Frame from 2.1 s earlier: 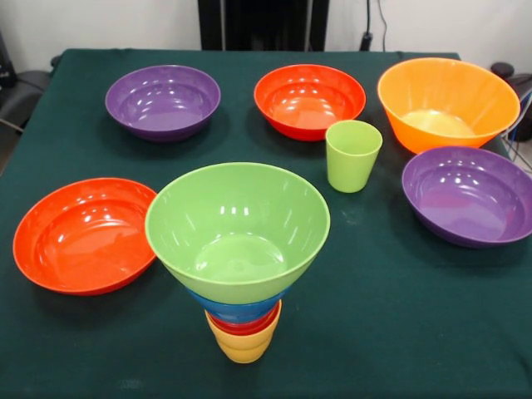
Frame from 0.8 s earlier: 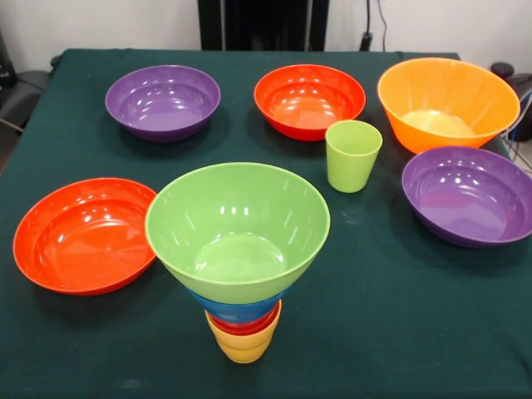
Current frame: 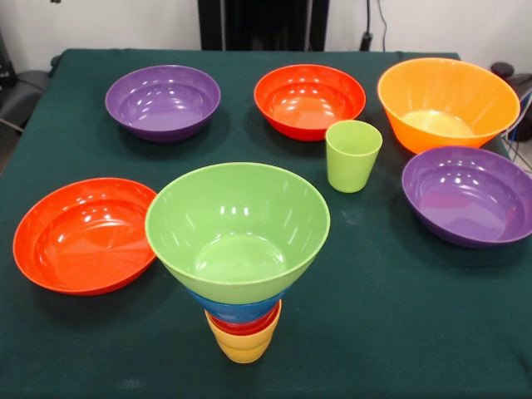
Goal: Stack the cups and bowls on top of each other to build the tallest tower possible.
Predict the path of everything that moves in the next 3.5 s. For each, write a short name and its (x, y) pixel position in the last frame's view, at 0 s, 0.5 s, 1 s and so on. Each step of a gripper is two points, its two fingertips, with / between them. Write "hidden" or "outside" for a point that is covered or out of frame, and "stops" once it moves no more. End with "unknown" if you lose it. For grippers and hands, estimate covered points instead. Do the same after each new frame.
gripper: outside (111, 0)/(85, 9) (127, 10)/(100, 20) (133, 23)/(106, 33) (130, 29)/(104, 40) (129, 34)/(103, 44) (135, 38)/(109, 49) (135, 41)/(108, 52)

